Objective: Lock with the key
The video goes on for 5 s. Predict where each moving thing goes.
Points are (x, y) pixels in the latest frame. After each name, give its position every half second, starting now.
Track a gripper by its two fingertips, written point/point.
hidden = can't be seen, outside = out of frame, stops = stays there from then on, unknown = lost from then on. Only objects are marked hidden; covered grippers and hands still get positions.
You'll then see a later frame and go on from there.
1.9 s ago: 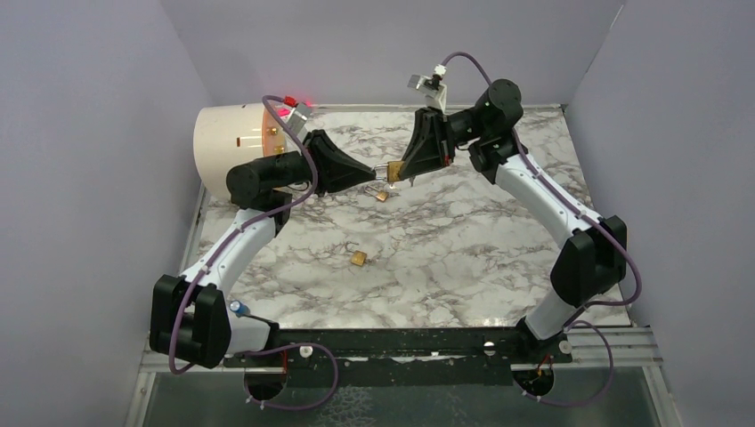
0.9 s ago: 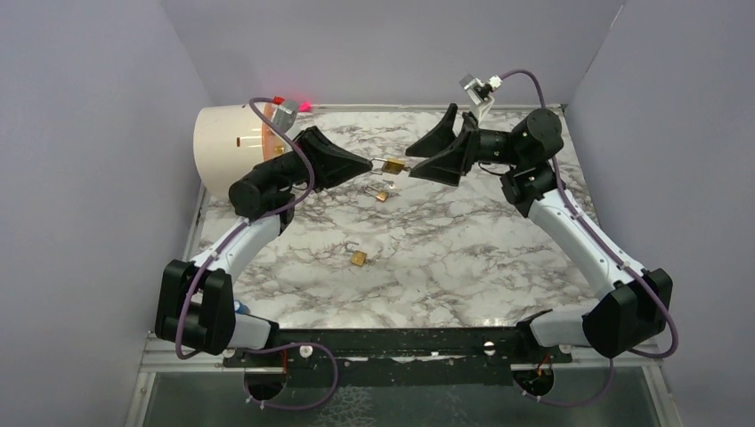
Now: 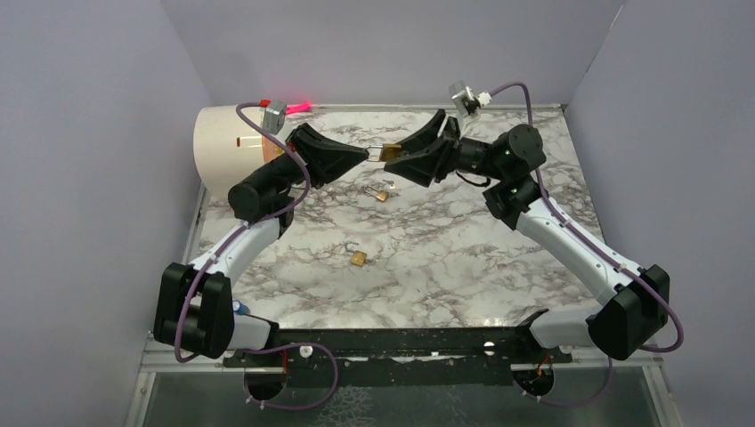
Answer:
robot's left gripper: (366, 151)/(366, 151) (364, 150)/(364, 150) (371, 159)/(369, 162) (371, 166)/(371, 166) (371, 167)/(371, 167) (373, 166)/(373, 166) (376, 164)/(376, 164) (380, 163)/(380, 163) stops
robot's right gripper: (385, 164)/(385, 150) (382, 153)/(382, 151) (383, 159)/(382, 157) (387, 166)/(386, 164) (387, 167)/(385, 165) (384, 166)/(383, 164) (385, 165)/(384, 163) (384, 163)/(383, 161) (383, 165)/(382, 163) (384, 162)/(383, 160) (393, 161)/(392, 159)

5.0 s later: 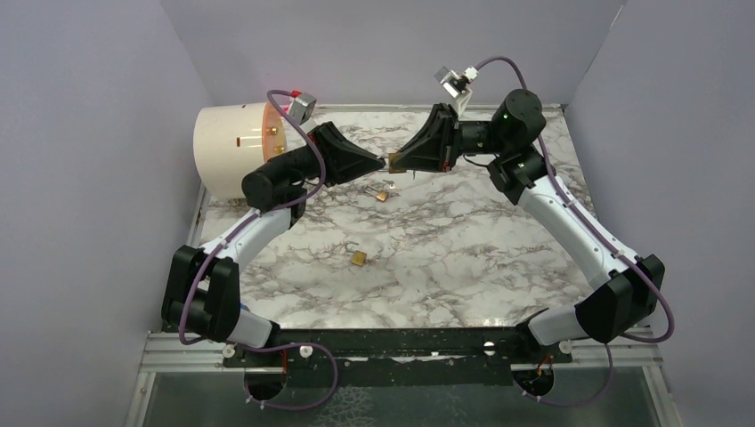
brass padlock: (394, 163) (392, 155) (391, 155) (390, 156) (390, 157) (389, 157) (393, 166) (415, 206) (428, 235) stops
small silver keys: (414, 171) (410, 157) (409, 160) (411, 161) (408, 164) (409, 165) (422, 176) (430, 186) (442, 202) (448, 224) (447, 232)
robot's left gripper: (382, 160)/(382, 160) (380, 150)/(380, 150) (379, 150)/(379, 150) (380, 150)/(380, 150) (380, 152)/(380, 152) (379, 151)/(379, 151) (373, 150)/(373, 150) (412, 194)/(412, 194) (430, 235)/(430, 235) (430, 233)/(430, 233) (415, 224)/(434, 228)
robot's right gripper: (393, 161)/(392, 159) (410, 156)/(408, 135) (416, 155)/(418, 135) (410, 162)/(411, 146) (403, 161)/(403, 156) (406, 161)/(406, 159) (418, 175)/(419, 174) (435, 174)/(436, 174) (445, 196)/(446, 197) (452, 219)/(453, 219) (451, 223)/(451, 224)

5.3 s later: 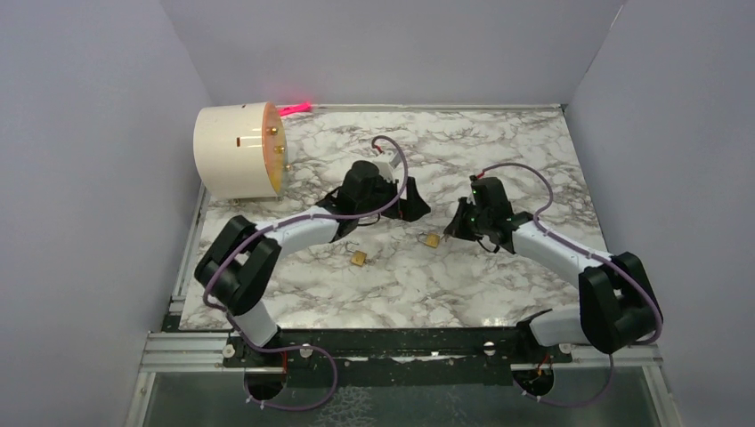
robot's left gripper: (404, 202)/(428, 208) (354, 209)/(376, 214) (333, 241)/(355, 241) (325, 246)/(348, 242) (298, 235)/(323, 226) (296, 231)/(318, 220) (298, 231)/(320, 220) (301, 229)/(322, 219) (309, 225)/(328, 217) (295, 225)/(314, 214) (295, 225)/(314, 214)
robot's right gripper: (447, 230)/(448, 230) (442, 231)/(444, 231) (438, 230)/(449, 232) (390, 226)/(408, 214) (351, 263)/(363, 241) (353, 268)/(363, 248) (357, 267)/(363, 256) (357, 261)/(361, 255) (361, 253)/(373, 238) (353, 262)/(367, 253) (344, 264)/(362, 253)

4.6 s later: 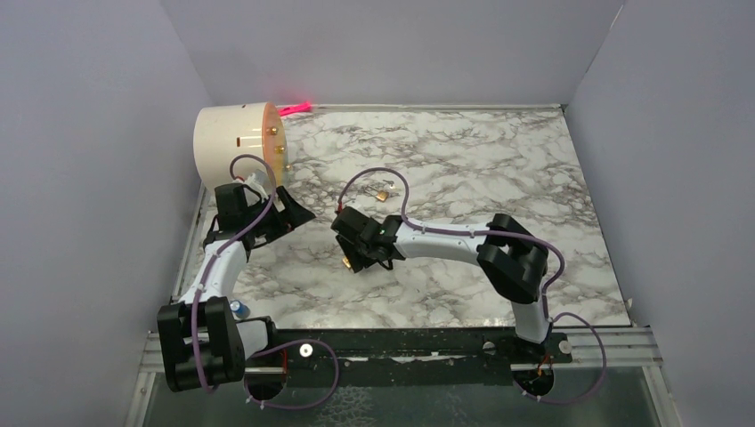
brass padlock: (348, 259) hidden hidden hidden (372, 215) (369, 235) (372, 236) (372, 235) (373, 234) (373, 220) (373, 189)
robot's left gripper: (295, 225)/(314, 214) (295, 225)/(314, 214) (295, 225)/(314, 214) (295, 225)/(314, 214) (317, 209)/(331, 206) (351, 187)/(361, 204) (363, 214)/(363, 228) (365, 227)/(365, 230) (365, 229)/(365, 234) (366, 227)/(366, 227) (367, 192)/(367, 192)
robot's right gripper: (354, 264)/(369, 255) (342, 265)/(360, 254) (343, 267)/(359, 258) (348, 268)/(359, 261) (373, 222)/(377, 218) (379, 241)/(376, 238) (381, 242)/(378, 239) (382, 240)/(379, 237) (382, 238)/(380, 235) (382, 237)/(380, 233) (379, 196)/(389, 180)

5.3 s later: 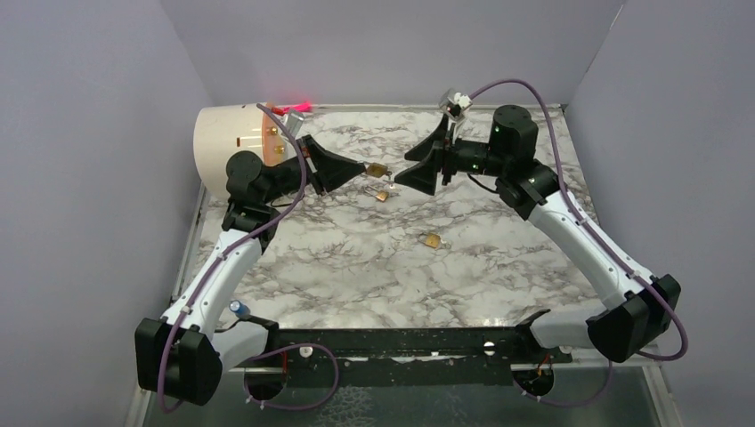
brass padlock: (373, 170) (369, 147) (367, 134) (368, 133) (368, 133) (368, 133) (367, 132) (368, 131) (369, 130) (373, 128) (385, 139)
robot's left gripper: (365, 165)/(365, 165) (358, 139)/(358, 139) (355, 132)/(355, 132) (357, 129)/(357, 129) (357, 129)/(357, 129) (357, 129)/(357, 129) (356, 129)/(356, 129) (356, 129)/(356, 129) (359, 128)/(359, 128) (365, 123)/(365, 123) (390, 146)/(390, 146)
robot's right gripper: (395, 178)/(403, 157) (395, 170)/(399, 138) (386, 159)/(390, 126) (371, 150)/(369, 120) (368, 147)/(366, 130) (367, 145)/(366, 136) (367, 139)/(367, 136) (365, 140)/(365, 136) (364, 138)/(364, 135) (364, 135)/(364, 131) (397, 152)/(395, 149)

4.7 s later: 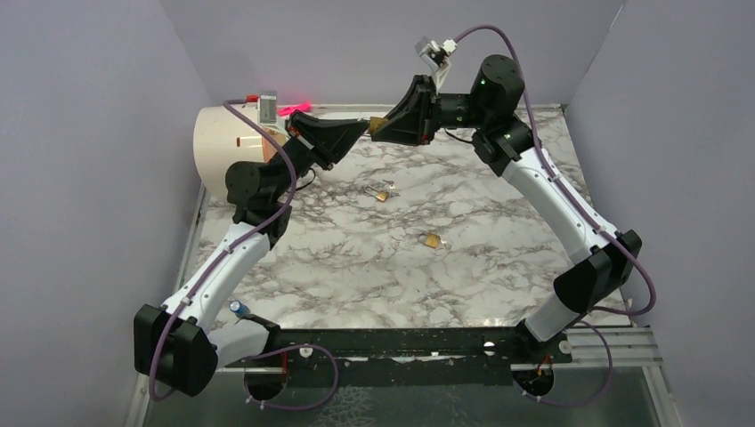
brass padlock: (375, 127) (391, 146) (407, 165) (407, 166) (404, 163) (402, 161) (400, 162) (404, 162) stops
robot's left gripper: (370, 123)/(370, 123) (396, 158)/(396, 158) (398, 162)/(397, 173) (398, 169)/(398, 169) (398, 160)/(398, 160) (395, 157)/(395, 157) (397, 163)/(397, 163) (400, 161)/(400, 161) (412, 167)/(412, 167) (413, 162)/(411, 164) (406, 172)/(404, 174)
robot's right gripper: (370, 136)/(369, 132) (405, 165)/(403, 162) (410, 172)/(408, 170) (411, 175)/(409, 173) (406, 167)/(404, 164) (397, 167)/(395, 164) (393, 172)/(390, 169) (392, 174)/(388, 169) (405, 174)/(401, 171) stops

